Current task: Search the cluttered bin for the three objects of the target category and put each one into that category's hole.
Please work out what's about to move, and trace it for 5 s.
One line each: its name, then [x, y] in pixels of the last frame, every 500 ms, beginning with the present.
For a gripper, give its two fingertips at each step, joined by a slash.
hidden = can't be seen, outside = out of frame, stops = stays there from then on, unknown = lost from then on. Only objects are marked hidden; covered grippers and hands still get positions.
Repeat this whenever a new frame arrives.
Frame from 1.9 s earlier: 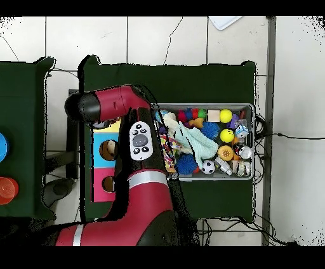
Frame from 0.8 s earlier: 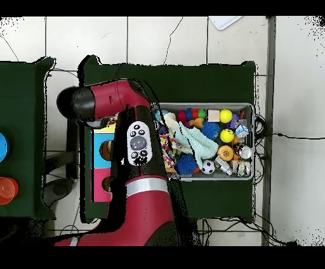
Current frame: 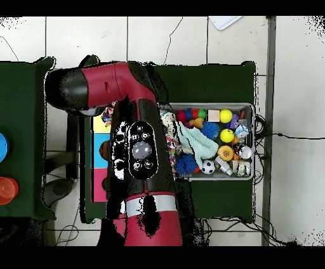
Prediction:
gripper: [114, 93]/[114, 93] [125, 87]/[125, 87] [124, 95]/[124, 95] [118, 98]/[118, 98] [116, 108]/[116, 108] [115, 114]/[115, 114] [114, 116]/[114, 116] [113, 113]/[113, 113] [113, 114]/[113, 114] [110, 118]/[110, 118] [108, 112]/[108, 112]

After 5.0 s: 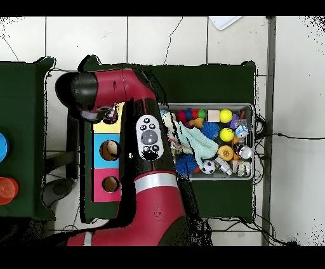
gripper: [108, 114]/[108, 114] [117, 103]/[117, 103] [147, 90]/[147, 90] [163, 84]/[171, 86] [169, 93]/[180, 95] [167, 113]/[178, 115] [173, 124]/[184, 126] [174, 129]/[184, 130] [172, 146]/[172, 146] [166, 153]/[166, 153] [163, 154]/[163, 154]

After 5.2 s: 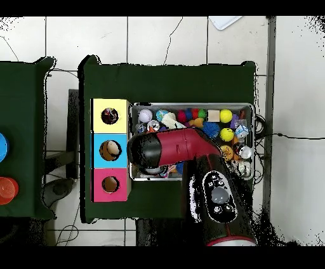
white cloth with colourful polka dots: [162, 156] [160, 154] [153, 148] [136, 138] [128, 133] [134, 137] [141, 143] [143, 145] stops
gripper: [161, 156]/[161, 156] [163, 154]/[163, 154] [155, 143]/[155, 143] [130, 133]/[130, 133] [118, 122]/[122, 121] [120, 114]/[132, 114] [143, 108]/[155, 109] [144, 117]/[155, 118] [133, 123]/[144, 123] [139, 132]/[149, 131] [140, 138]/[150, 137]

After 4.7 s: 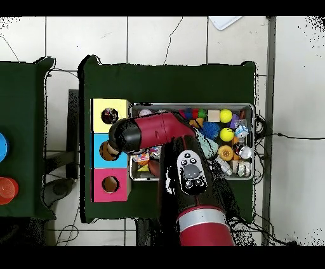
gripper: [139, 132]/[149, 132] [140, 141]/[150, 141] [144, 156]/[144, 156] [144, 159]/[144, 159] [139, 159]/[149, 159] [138, 157]/[148, 156] [139, 146]/[148, 145] [144, 143]/[144, 143] [144, 144]/[144, 144] [141, 149]/[141, 149] [133, 131]/[133, 131]

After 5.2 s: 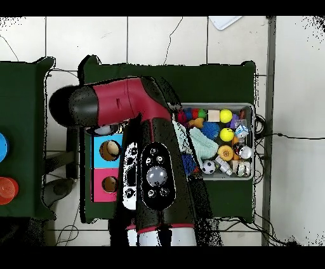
gripper: [121, 113]/[121, 113] [106, 106]/[106, 106] [106, 107]/[106, 107] [109, 105]/[109, 105] [110, 106]/[110, 106] [115, 115]/[115, 115] [115, 115]/[115, 115] [116, 113]/[116, 113] [115, 109]/[118, 109] [114, 110]/[119, 109] [109, 119]/[115, 119]

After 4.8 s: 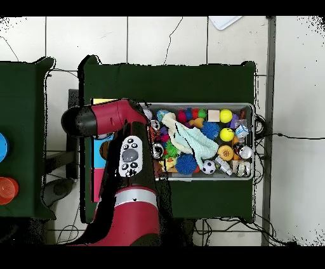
gripper: [114, 117]/[118, 116] [106, 119]/[114, 118] [106, 112]/[118, 112] [142, 101]/[153, 103] [173, 100]/[184, 103] [170, 99]/[181, 102] [163, 96]/[175, 99] [160, 95]/[172, 97] [159, 95]/[171, 97] [158, 93]/[170, 95] [158, 92]/[170, 94]

